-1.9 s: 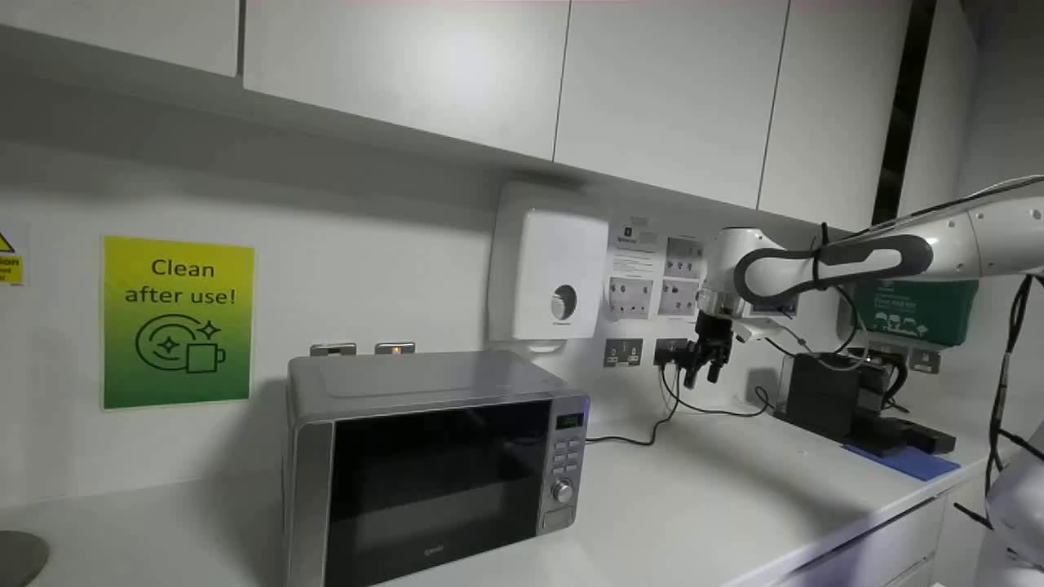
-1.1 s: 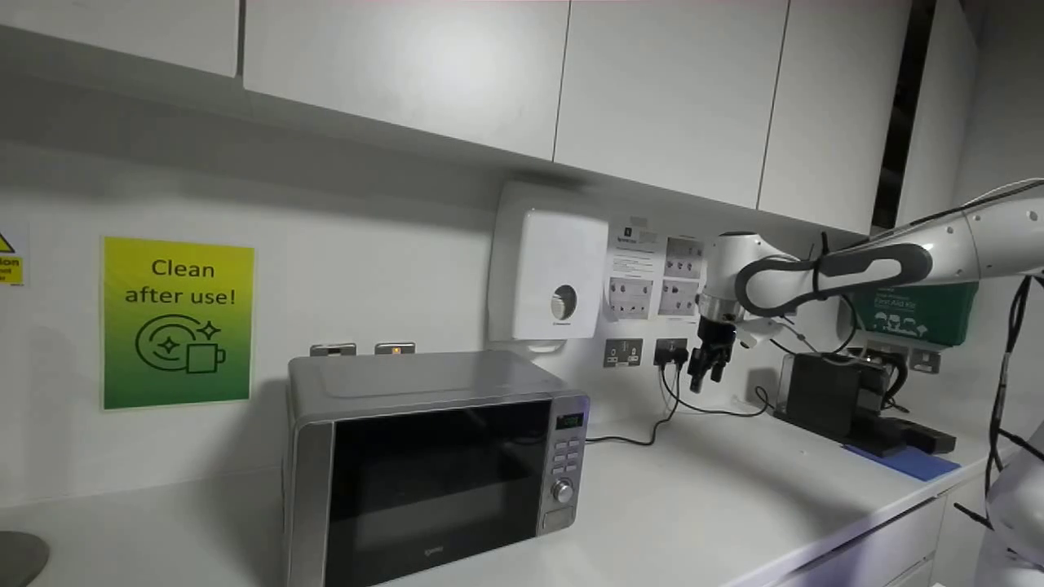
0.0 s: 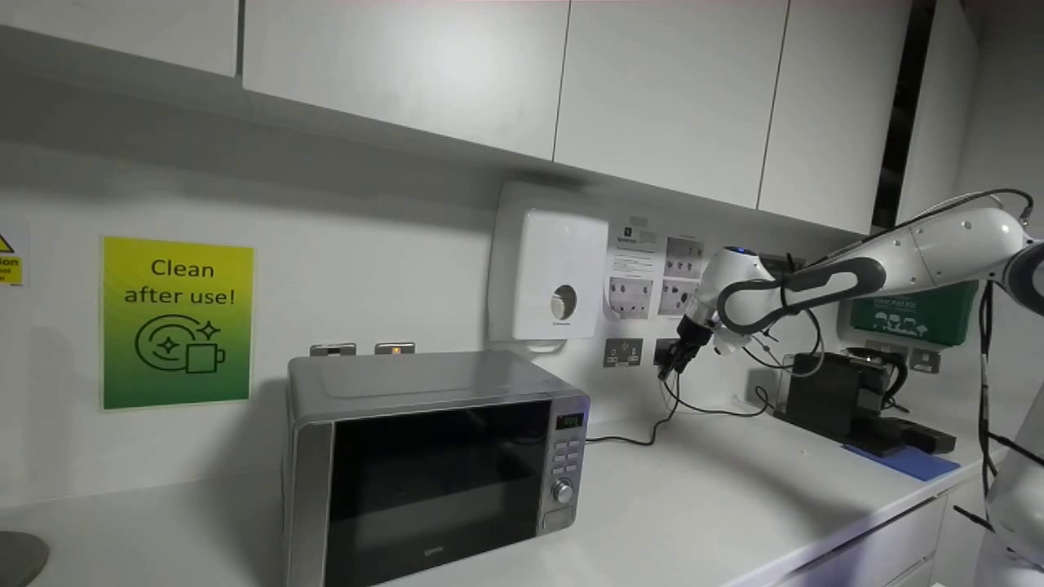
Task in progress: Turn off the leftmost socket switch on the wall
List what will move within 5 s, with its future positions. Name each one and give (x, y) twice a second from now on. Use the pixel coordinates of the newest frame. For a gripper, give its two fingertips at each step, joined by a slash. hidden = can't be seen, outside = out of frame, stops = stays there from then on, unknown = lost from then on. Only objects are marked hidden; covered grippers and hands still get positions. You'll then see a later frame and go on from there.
gripper: (676, 371)/(661, 379) (665, 361)/(656, 365) (658, 355)/(657, 355) (657, 356)/(657, 356) (657, 358)/(657, 358) (647, 359)/(646, 359) (637, 353)/(637, 353) stops

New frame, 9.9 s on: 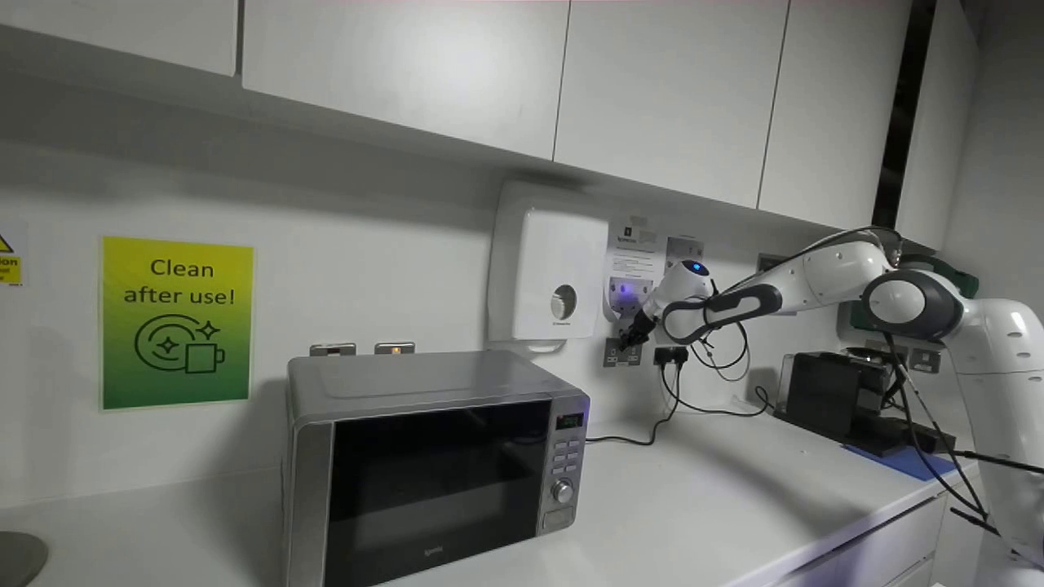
gripper: (622, 350)/(621, 350) (622, 348)/(622, 348) (622, 342)/(622, 342) (623, 340)/(623, 340) (636, 336)/(636, 336) (644, 339)/(644, 339) (649, 340)/(649, 340) (662, 340)/(662, 340) (688, 340)/(687, 341) (710, 334)/(710, 334) (720, 331)/(720, 331)

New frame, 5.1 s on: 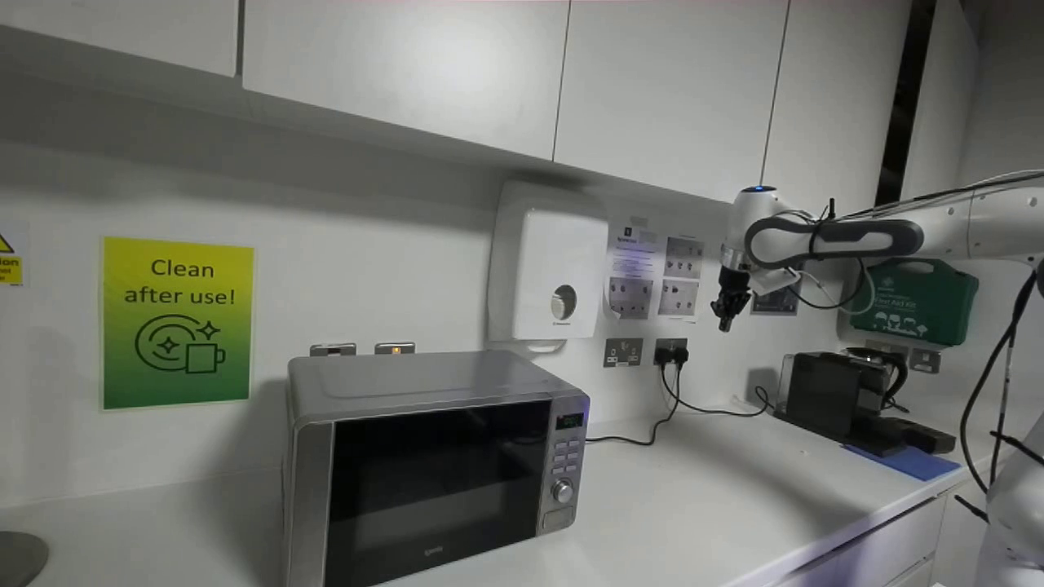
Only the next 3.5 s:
gripper: (724, 330)/(724, 330) (746, 333)/(745, 333) (754, 329)/(754, 329) (758, 328)/(758, 328) (758, 328)/(757, 328) (763, 336)/(763, 336) (801, 351)/(801, 351) (808, 355)/(808, 355)

